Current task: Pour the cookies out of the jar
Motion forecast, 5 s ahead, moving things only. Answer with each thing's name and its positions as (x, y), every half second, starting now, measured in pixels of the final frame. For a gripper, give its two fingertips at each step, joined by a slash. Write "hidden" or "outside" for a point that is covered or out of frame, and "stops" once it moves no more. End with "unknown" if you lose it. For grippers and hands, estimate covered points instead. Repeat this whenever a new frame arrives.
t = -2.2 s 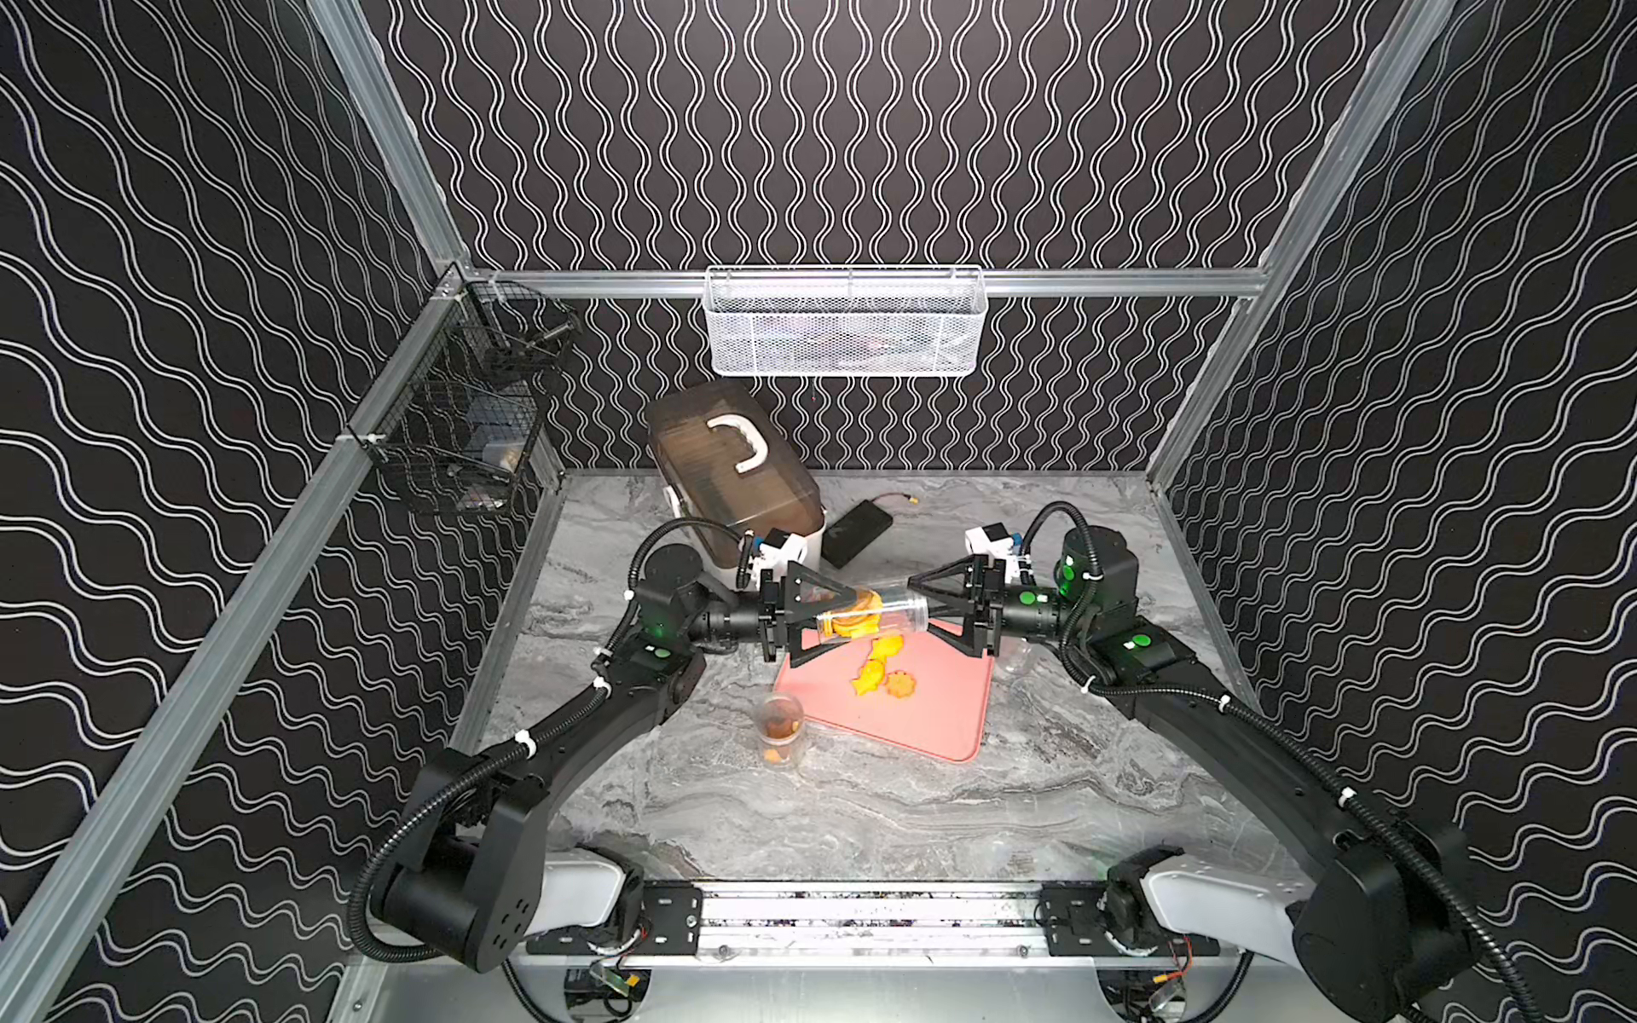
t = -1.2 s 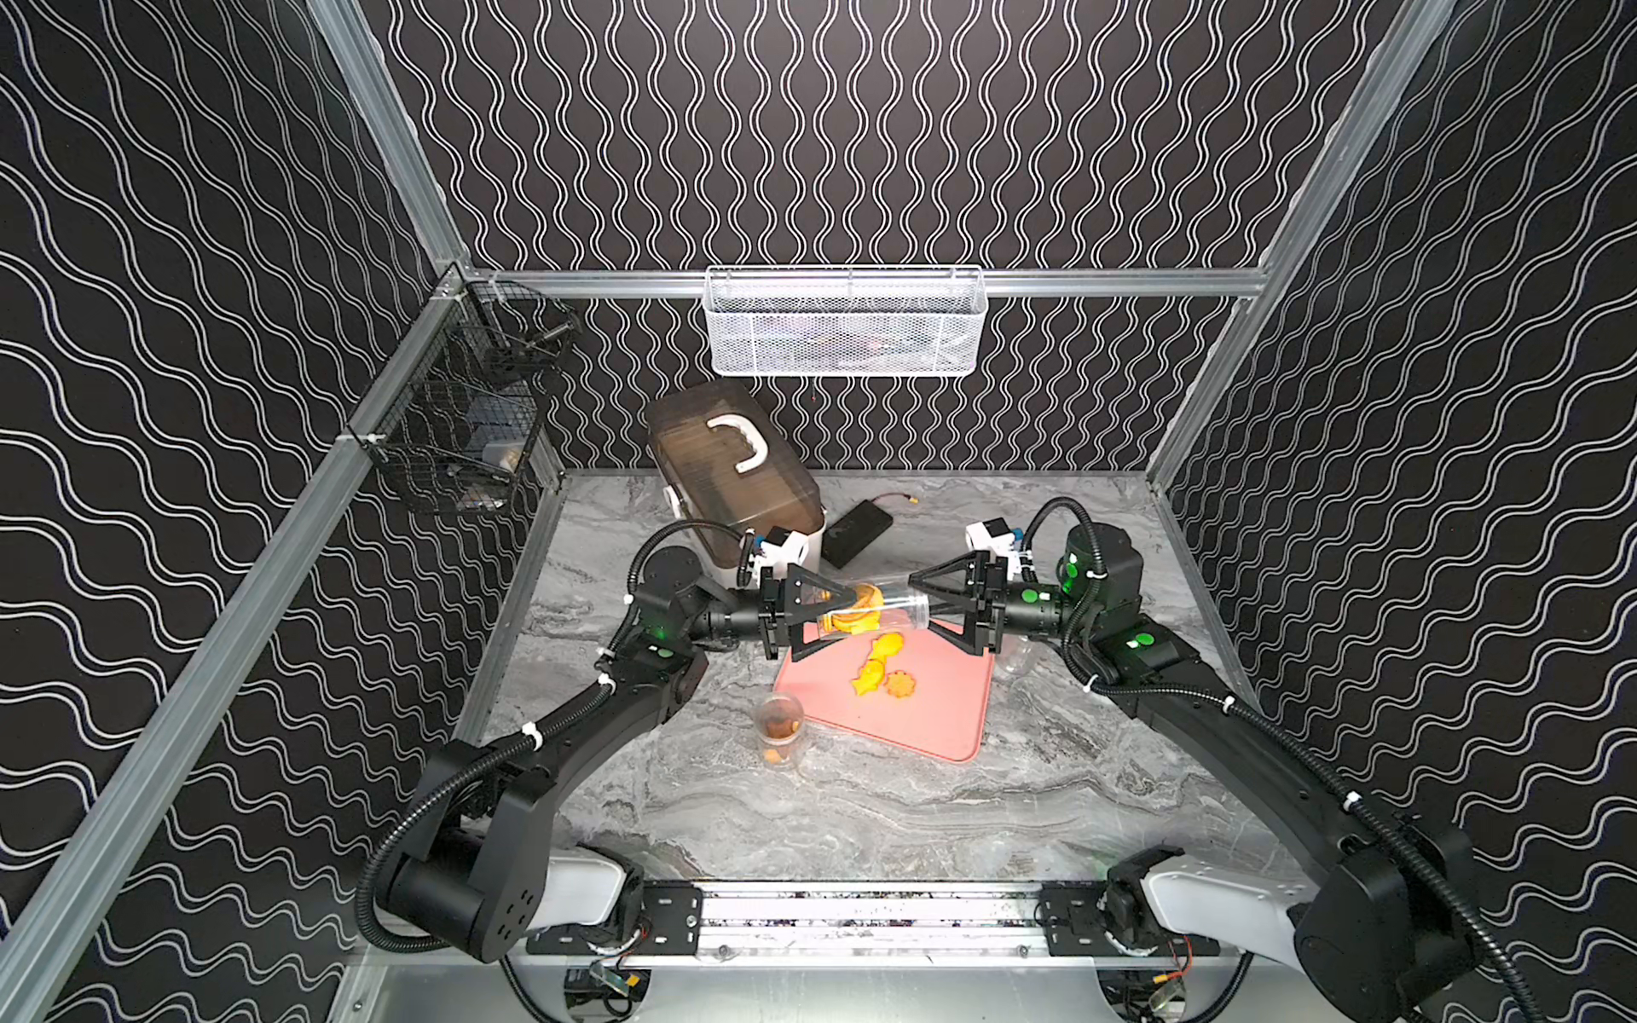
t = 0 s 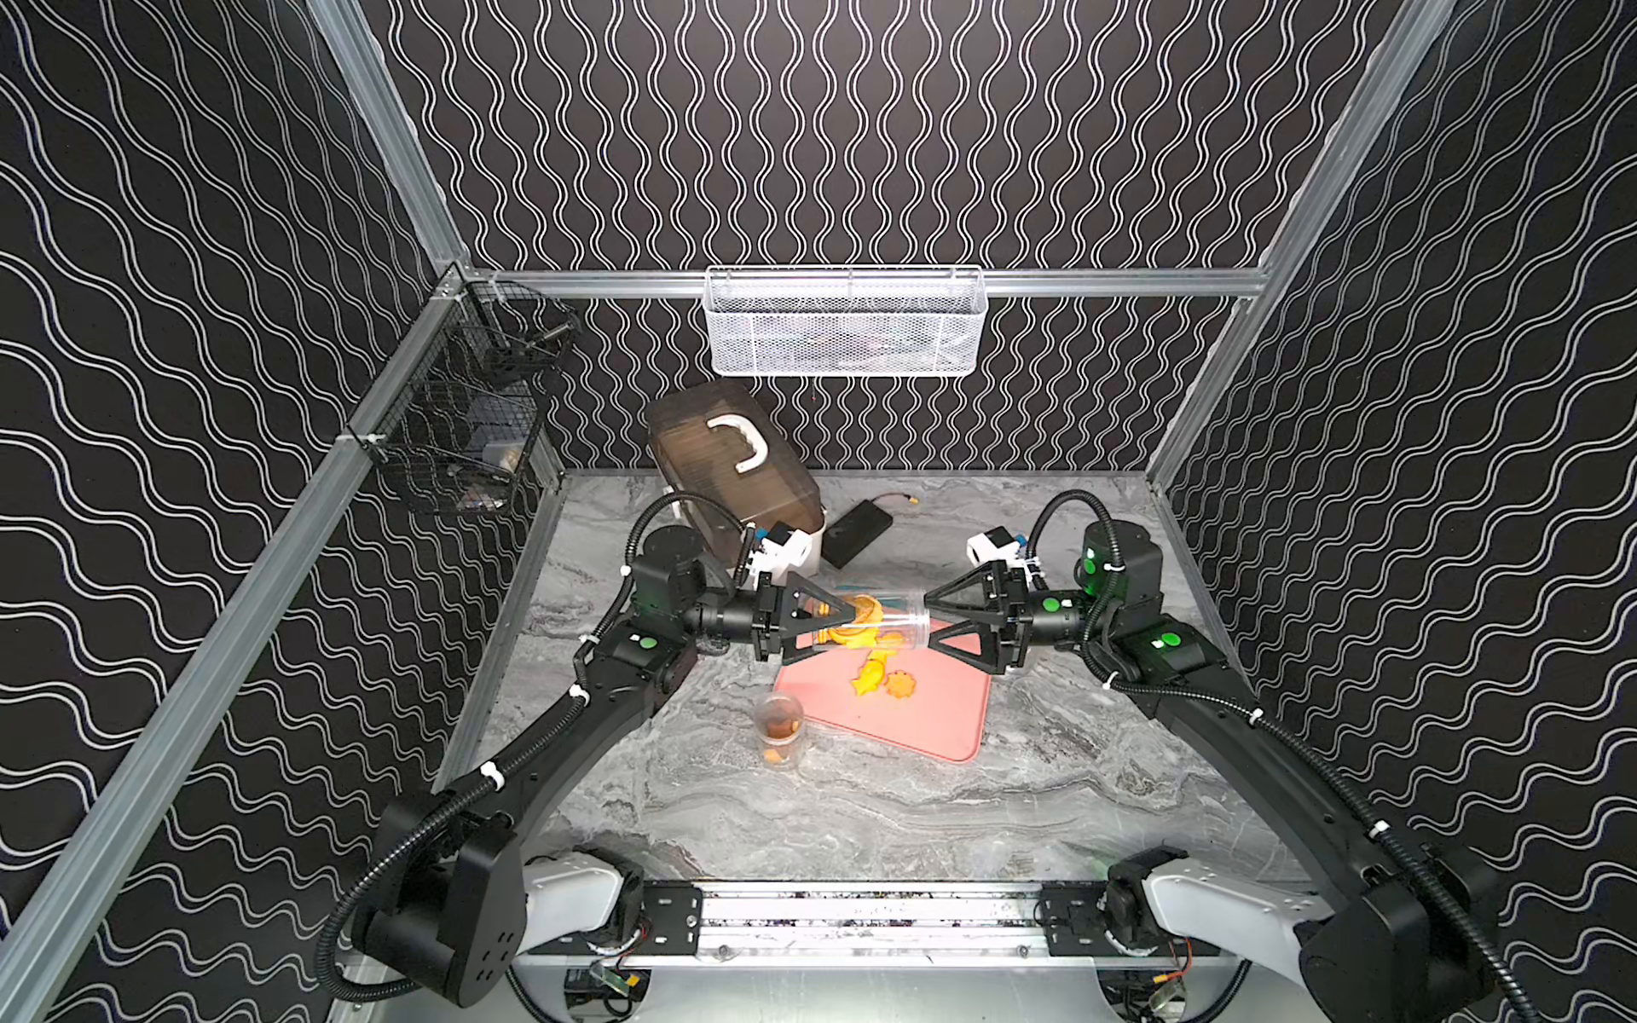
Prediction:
robot's right gripper: (926, 601)/(926, 640) (916, 603)/(916, 638) (915, 603)/(915, 640) (915, 605)/(914, 637) (916, 609)/(916, 633) (920, 620)/(921, 622) (921, 635)/(925, 614) (928, 638)/(935, 611) (929, 645)/(944, 592) (960, 536)/(973, 567) (952, 571)/(948, 629)

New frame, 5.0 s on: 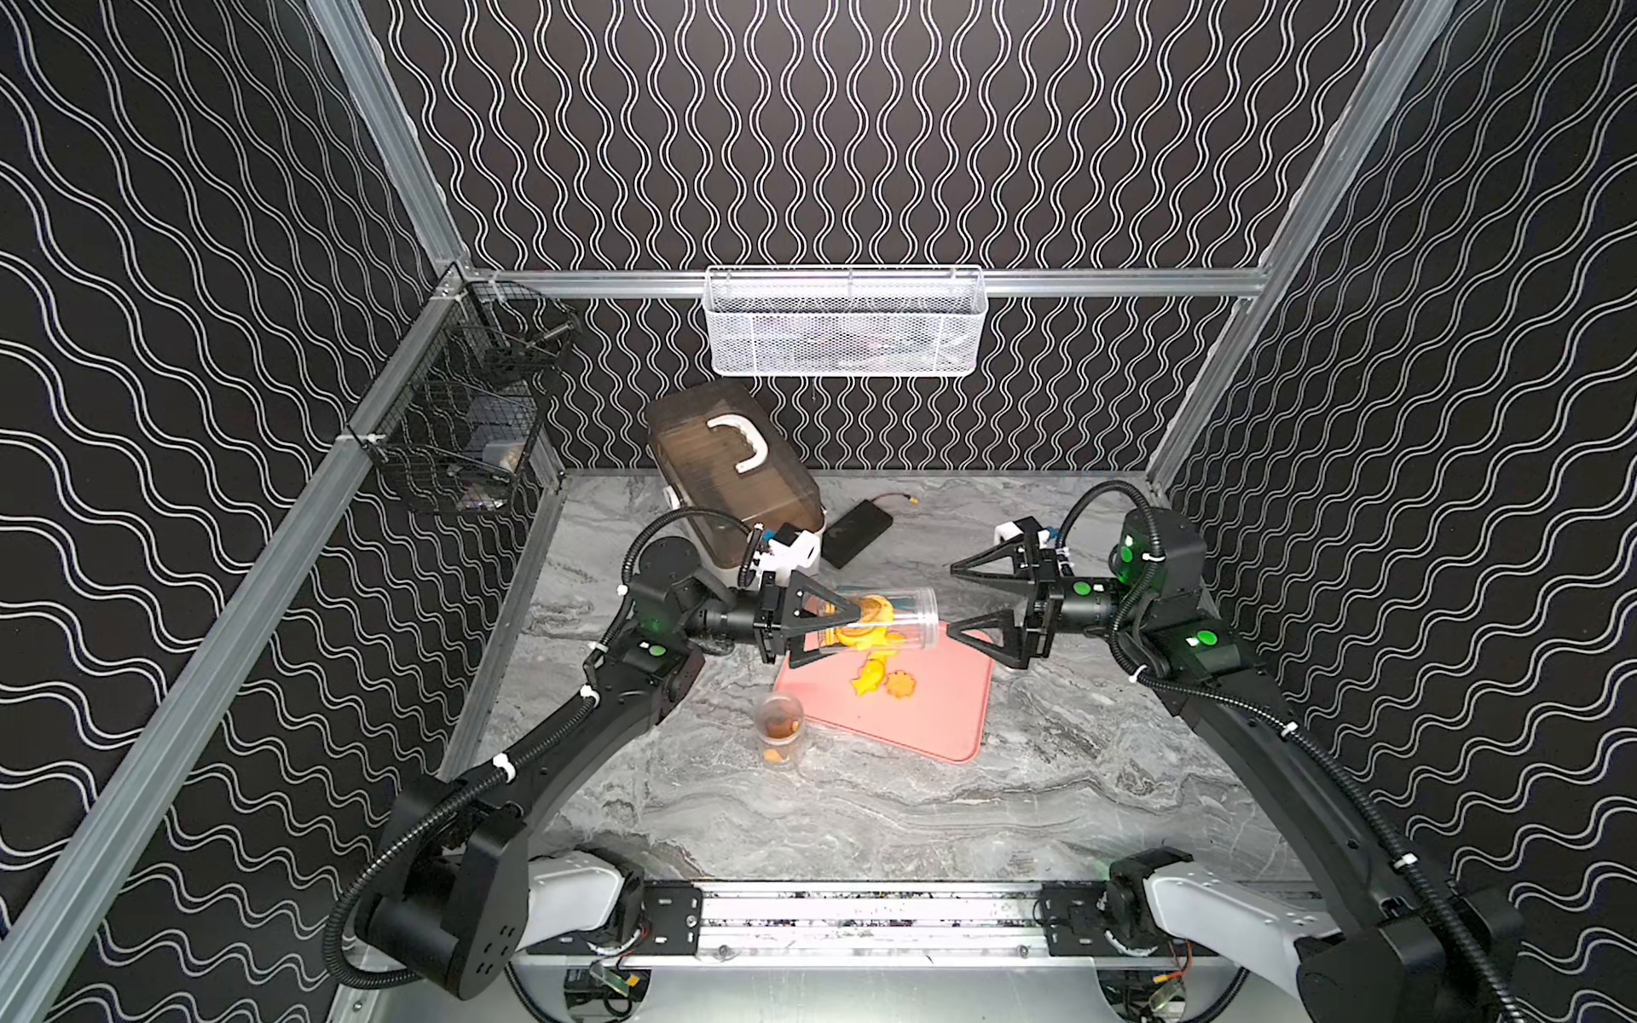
orange pretzel cookie: (872, 624) (875, 624) (882, 625) (890, 626) (898, 627) (900, 624) (901, 621) (904, 619) (907, 619) (910, 631) (910, 632)
robot's right gripper: (952, 571)/(948, 629) (934, 590)/(931, 642) (929, 600)/(929, 652) (926, 616)/(927, 664) (920, 607)/(917, 643) (920, 607)/(916, 640) (924, 604)/(924, 624) (927, 616)/(928, 616) (931, 627)/(934, 607) (930, 644)/(938, 603) (938, 653)/(952, 606)

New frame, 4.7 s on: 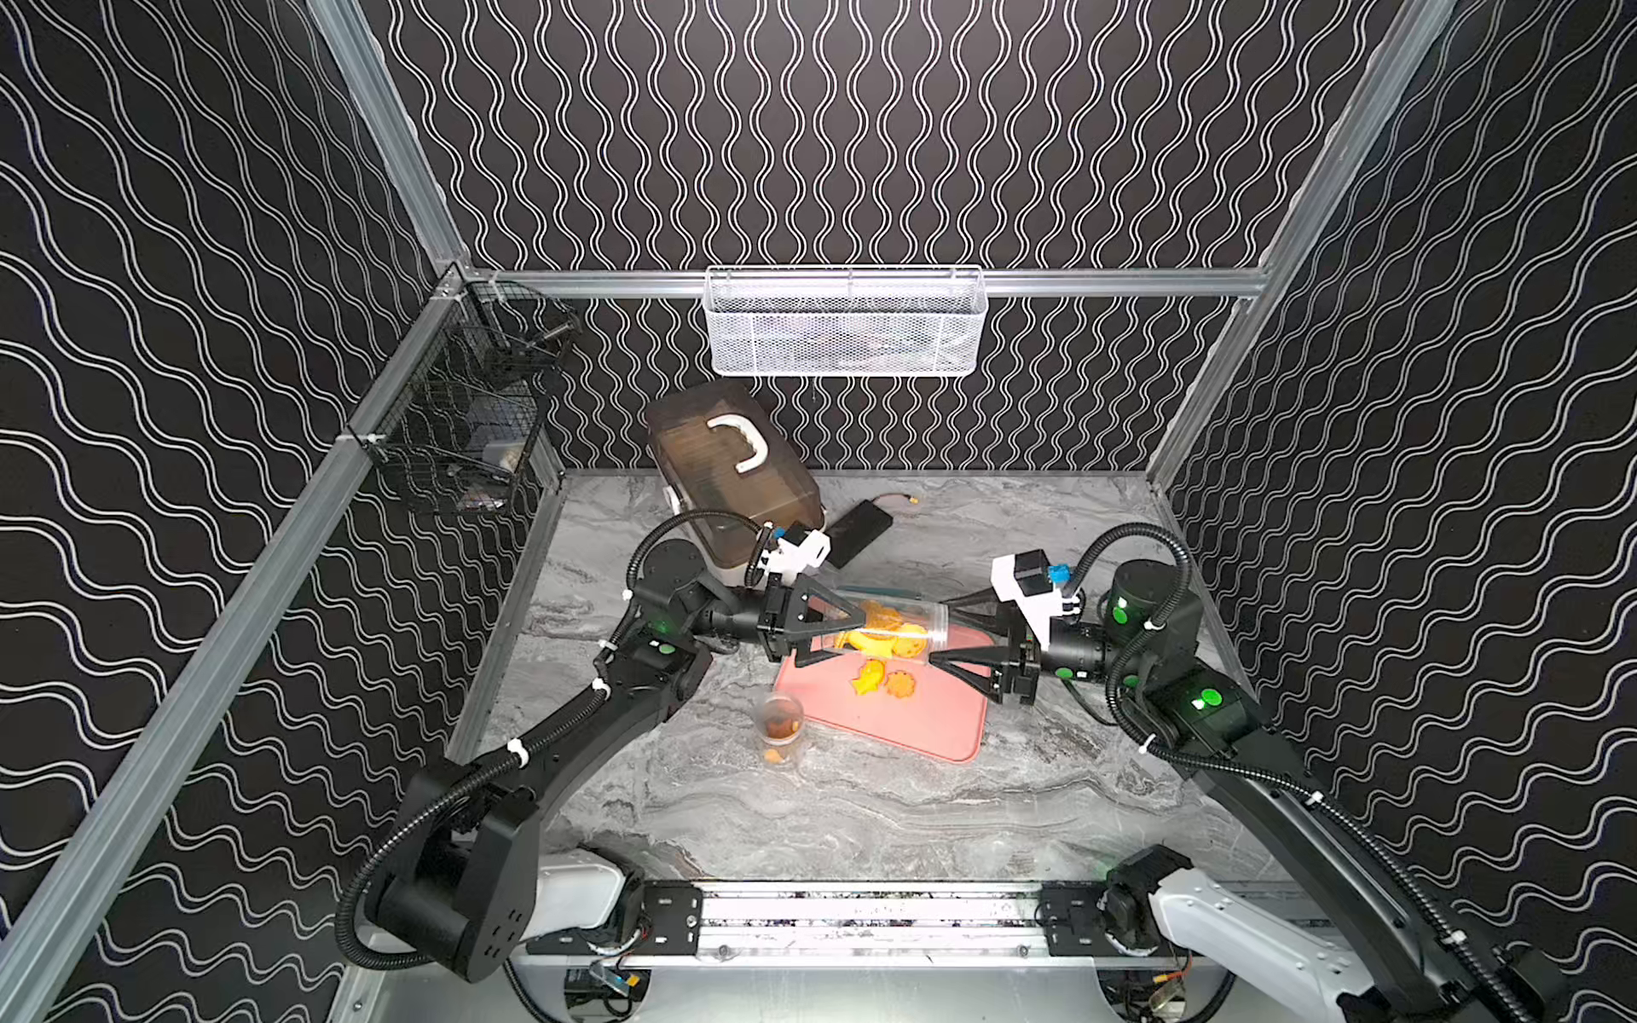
clear jar lid: (939, 624) (957, 619) (983, 586) (1015, 565) (1050, 621) (1060, 676) (1070, 731) (1062, 743) (1049, 744) stops
robot's right gripper: (933, 653)/(943, 607) (941, 650)/(956, 604) (962, 613)/(985, 577) (1002, 555)/(1032, 535) (1043, 627)/(1087, 629) (1038, 711)/(1087, 723) (1030, 749)/(1078, 763) (1017, 756)/(1063, 771) (1009, 759)/(1054, 773) (1003, 760)/(1051, 774) (996, 753)/(1055, 772)

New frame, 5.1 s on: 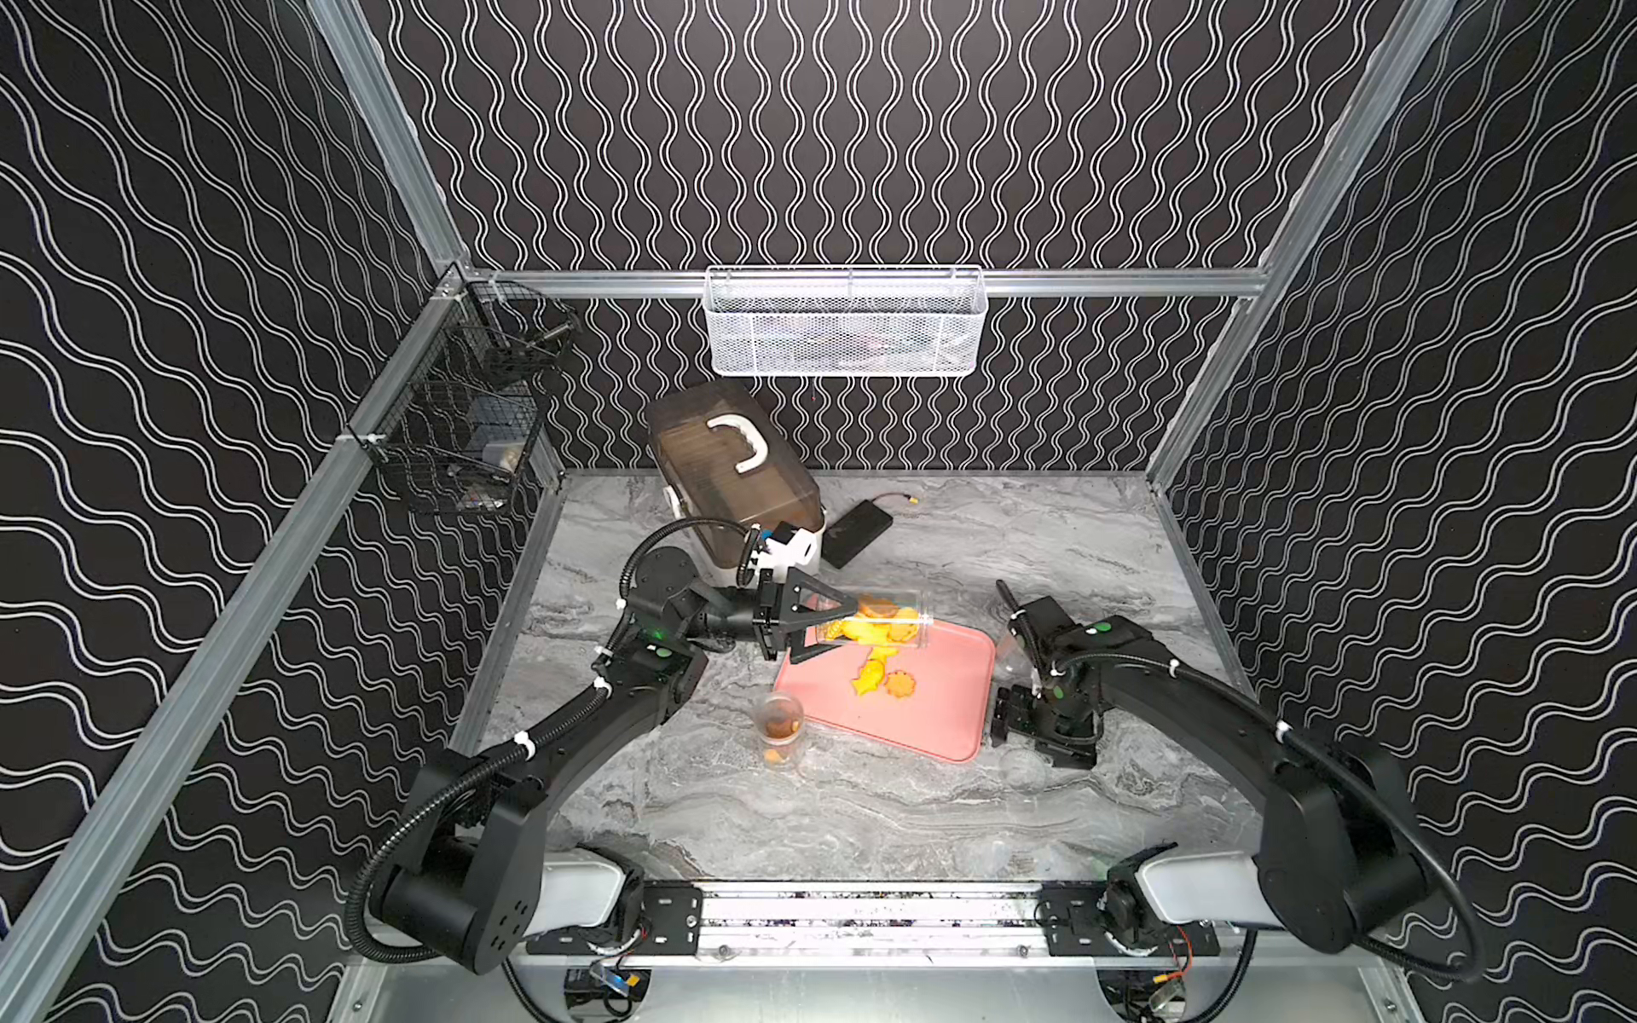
clear plastic jar: (875, 621) (877, 619) (875, 647) (877, 645) (871, 642) (858, 658) stops
round brown cookie: (877, 614) (883, 614) (880, 642) (882, 642) (876, 638) (881, 662) (883, 667) (883, 663) (883, 664) (884, 667) (904, 675)
orange pretzel cookie: (903, 629) (903, 627) (899, 657) (902, 652) (896, 647) (886, 670) stops
square yellow cookie: (867, 632) (867, 629) (863, 657) (866, 654) (862, 648) (853, 668) stops
yellow fish-shaped cookie: (844, 629) (847, 627) (845, 653) (850, 652) (845, 646) (837, 661) stops
robot's left gripper: (855, 632)/(854, 607) (857, 632)/(860, 607) (854, 658)/(863, 635) (864, 658)/(868, 630) (856, 654)/(858, 626) (840, 668)/(854, 643) stops
robot's right gripper: (994, 743)/(1053, 763) (975, 664)/(1023, 680) (957, 653)/(997, 669) (958, 672)/(1000, 687) (957, 679)/(1000, 694) (956, 680)/(998, 697) (955, 684)/(998, 701) (951, 691)/(996, 713) stops

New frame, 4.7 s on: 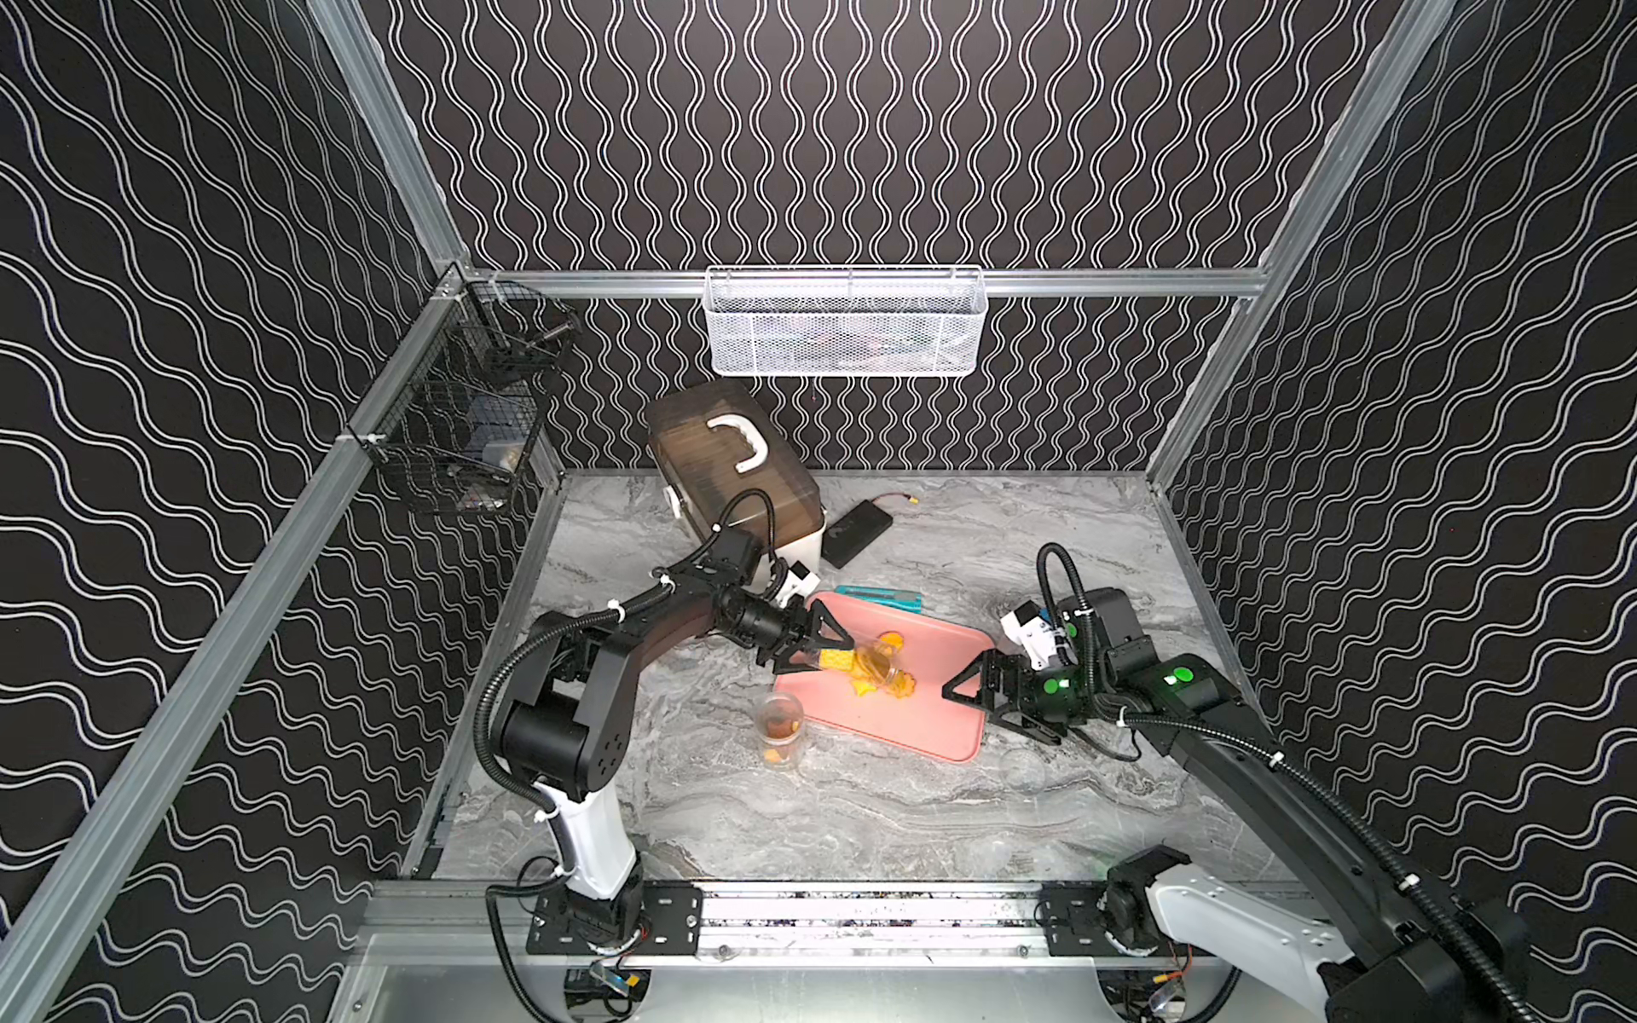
clear plastic jar: (854, 657) (854, 657) (856, 655) (848, 650) (838, 644) (834, 633) (832, 623) (827, 618) (825, 620) (830, 601) (833, 584)
round brown cookie: (885, 668) (921, 681) stops
square yellow cookie: (842, 660) (853, 662) (859, 660) (855, 657) (849, 654) (855, 664) (861, 686) stops
robot's left gripper: (828, 663)/(852, 643) (830, 664)/(851, 643) (833, 662)/(853, 640) (821, 663)/(845, 642) (813, 656)/(838, 636) (811, 642)/(833, 621) (801, 643)/(825, 624) (791, 639)/(819, 623) (789, 638)/(820, 624) (797, 610)/(825, 595) (803, 593)/(825, 573)
robot's right gripper: (944, 692)/(989, 718) (943, 690)/(988, 715) (944, 690)/(989, 715) (945, 689)/(990, 714) (945, 687)/(990, 712) (944, 685)/(989, 710) (944, 684)/(989, 709) (944, 685)/(989, 710) (944, 684)/(989, 709) (950, 651)/(995, 674) (962, 602)/(1003, 626)

